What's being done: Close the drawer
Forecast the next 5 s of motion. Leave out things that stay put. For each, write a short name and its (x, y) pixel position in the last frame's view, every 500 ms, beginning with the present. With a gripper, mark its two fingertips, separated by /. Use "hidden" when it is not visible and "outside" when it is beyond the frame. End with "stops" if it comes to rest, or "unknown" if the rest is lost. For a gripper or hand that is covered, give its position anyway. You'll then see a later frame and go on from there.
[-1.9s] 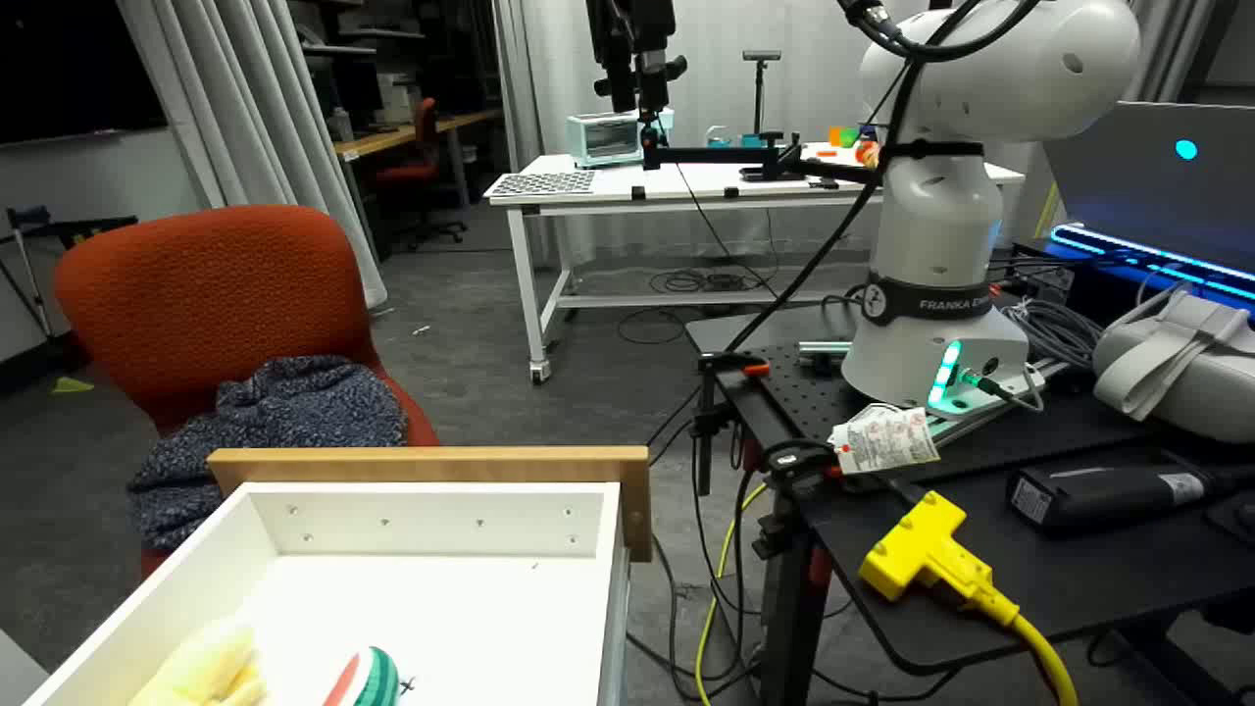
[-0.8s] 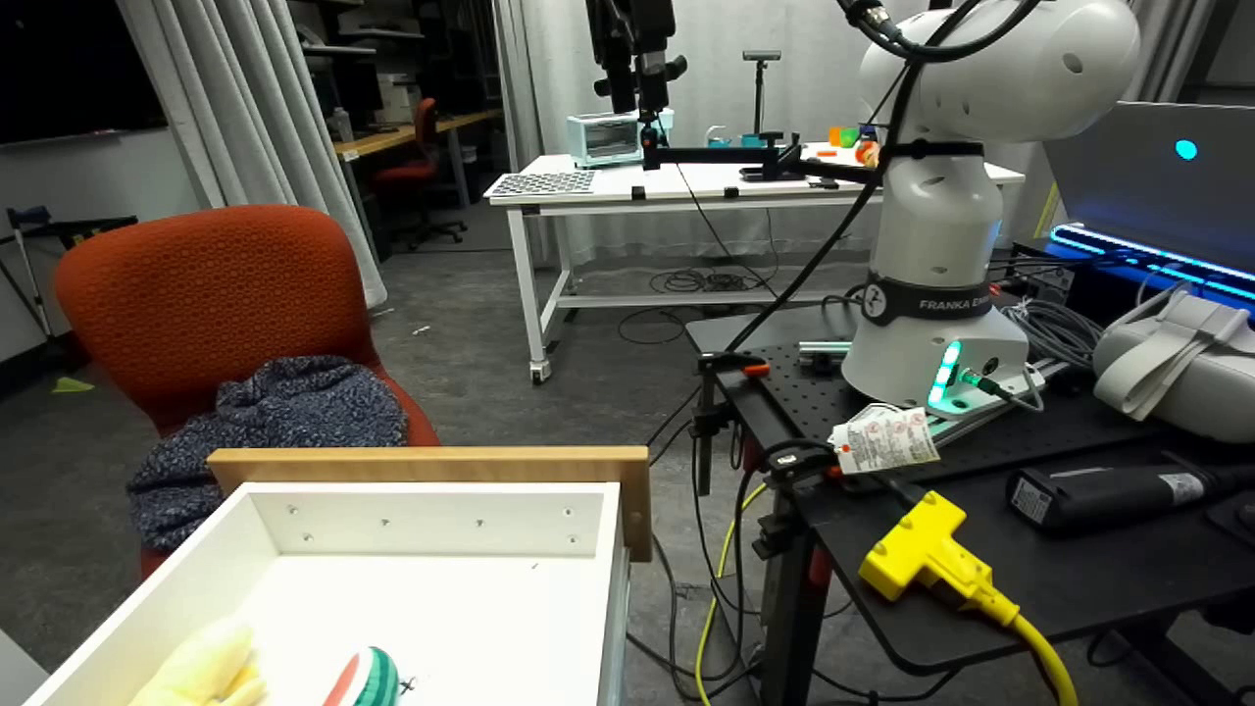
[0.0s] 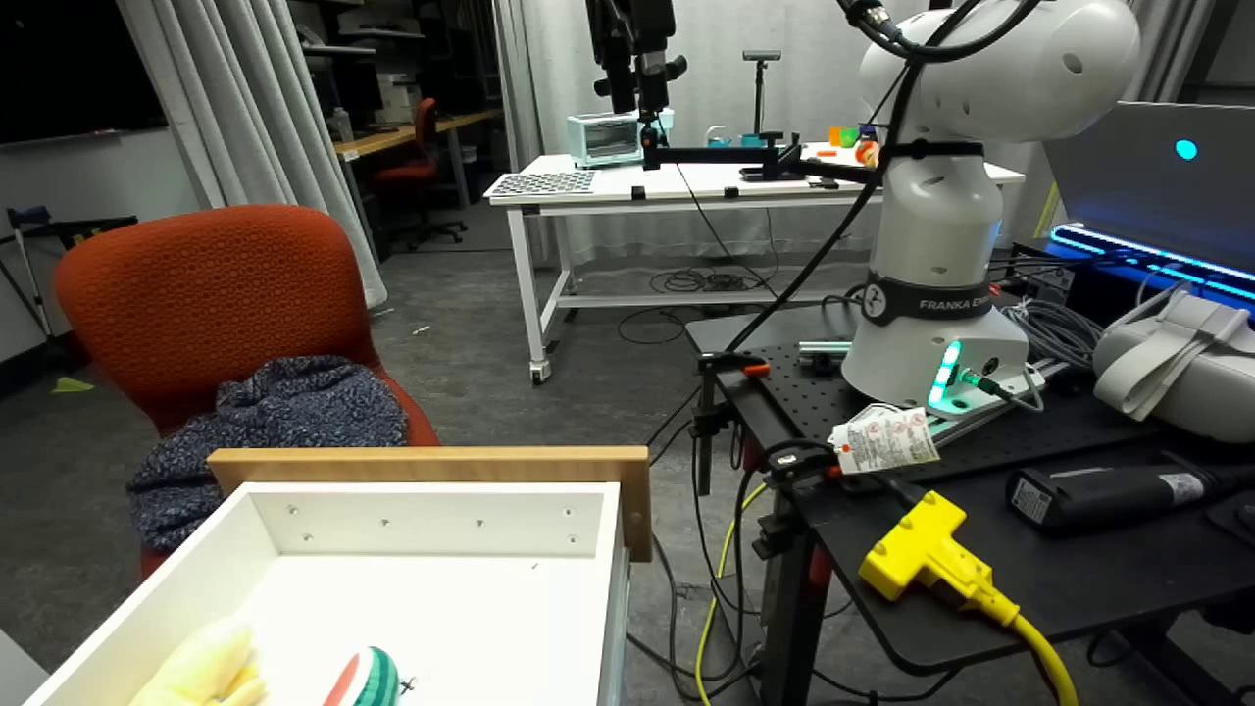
gripper: (624, 110)/(652, 108) (624, 110)/(652, 108) (624, 110)/(652, 108) (624, 110)/(652, 108) (610, 126)/(632, 130) (548, 157)/(556, 170) (546, 160)/(554, 175) (477, 217)/(473, 241) (423, 275)/(410, 307) (423, 276)/(410, 308) (415, 341)/(400, 377)

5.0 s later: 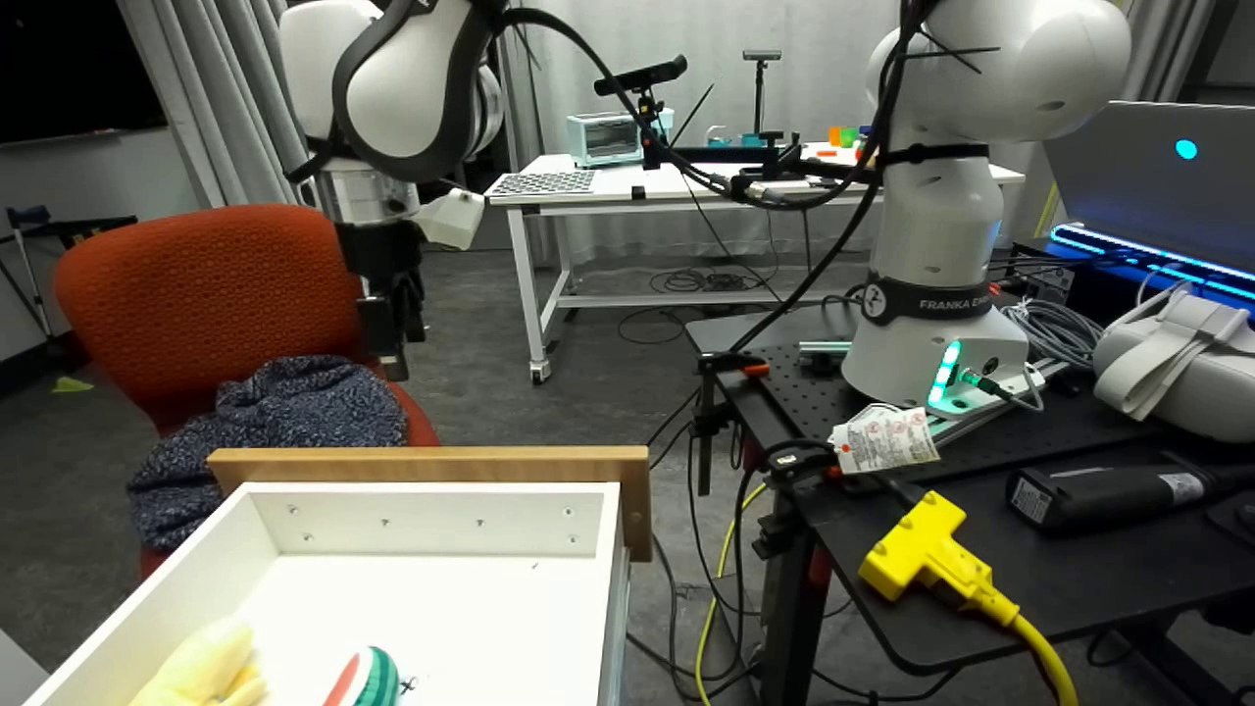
white drawer with wooden front: (382, 588) (382, 588) (381, 590) (373, 607) (365, 623) (348, 646) (339, 657) stops
gripper: (415, 341)/(400, 377) (385, 381)/(368, 420) (365, 431)/(353, 460) (333, 474)/(329, 480) (285, 508)/(285, 508) (238, 560)/(238, 560) (268, 490)/(268, 491) (336, 450)/(336, 450) (335, 453)/(335, 453) (327, 519)/(327, 520) (290, 596)/(290, 596)

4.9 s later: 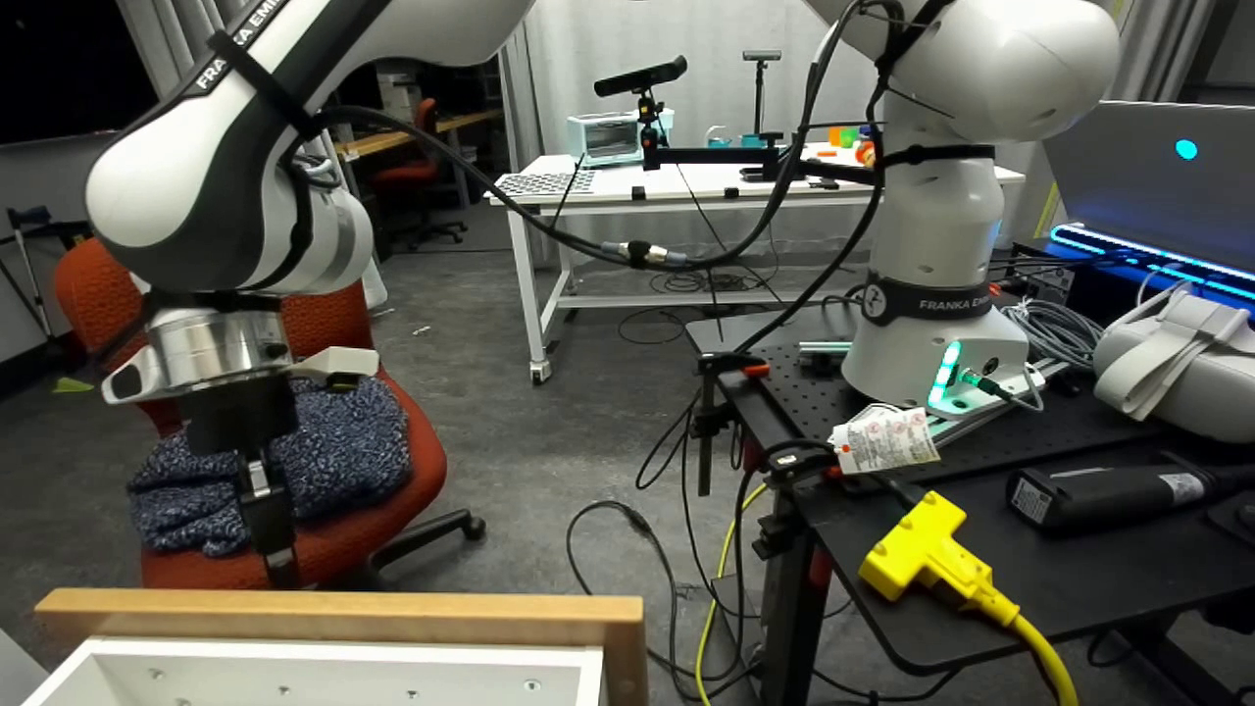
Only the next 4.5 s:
white drawer with wooden front: (339, 657) (318, 679) hidden hidden hidden hidden hidden hidden hidden hidden
gripper: (295, 587)/(295, 587) (260, 655)/(260, 655) outside outside outside (42, 691)/(43, 691) (31, 564)/(32, 564) (110, 467)/(111, 467) (165, 429)/(175, 431) (137, 400)/(224, 424)

